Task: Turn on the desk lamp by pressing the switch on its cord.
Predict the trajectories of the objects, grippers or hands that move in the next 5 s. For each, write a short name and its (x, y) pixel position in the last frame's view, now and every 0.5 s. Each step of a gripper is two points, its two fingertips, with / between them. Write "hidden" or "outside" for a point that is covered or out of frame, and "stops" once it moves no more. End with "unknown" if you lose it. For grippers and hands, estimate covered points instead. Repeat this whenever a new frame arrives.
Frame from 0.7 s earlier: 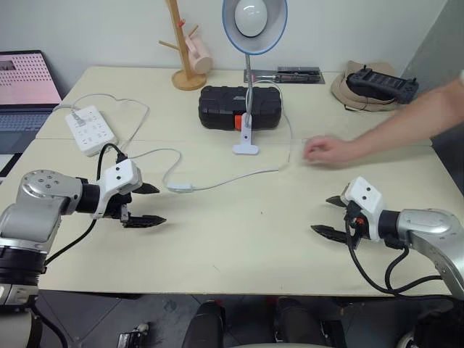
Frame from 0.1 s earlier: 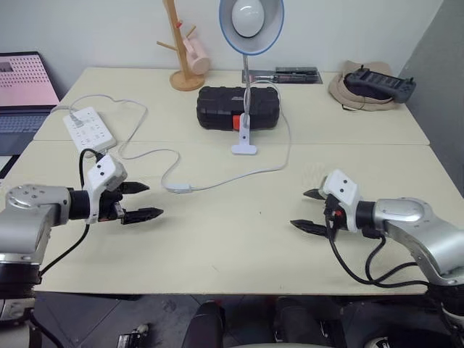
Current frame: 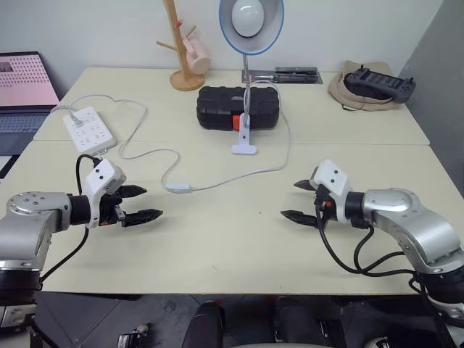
white inline cord switch: (178, 189) (178, 189) (178, 189) (178, 189) (185, 185) (205, 194) (230, 214) (239, 217) (239, 217) (239, 217) (240, 210)
left gripper: (147, 191)/(163, 212) (159, 180)/(169, 203) (171, 169)/(175, 195) (173, 177)/(173, 199) (178, 180)/(180, 192) (198, 190)/(199, 200) (225, 208)/(224, 218) (231, 207)/(227, 228) (232, 203)/(227, 233) (235, 206)/(233, 228) (232, 205)/(233, 217)
right gripper: (293, 185)/(281, 212) (290, 187)/(277, 215) (288, 190)/(273, 218) (290, 191)/(276, 219) (293, 192)/(279, 221) (296, 196)/(282, 225) (299, 201)/(285, 230) stops

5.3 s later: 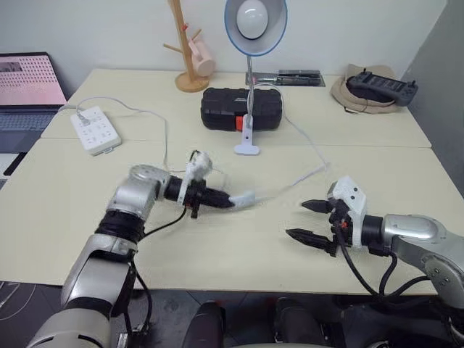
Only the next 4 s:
white inline cord switch: (242, 199) (254, 189) (261, 186) (264, 186) (266, 185) (266, 184) (256, 174) (247, 177) (246, 190)
left gripper: (232, 196)/(236, 205) (247, 194)/(243, 198) (255, 192)/(250, 196) (257, 193)/(252, 196) (260, 192)/(254, 196) (260, 192)/(254, 196) (250, 181)/(245, 185) (238, 176)/(240, 184) (237, 185)/(239, 197)
right gripper: (301, 204)/(285, 231) (283, 199)/(286, 204) (259, 179)/(265, 191) (256, 180)/(263, 192) (254, 182)/(260, 191) (255, 179)/(261, 191) (270, 188)/(275, 196) (295, 193)/(282, 208) (294, 199)/(278, 220)

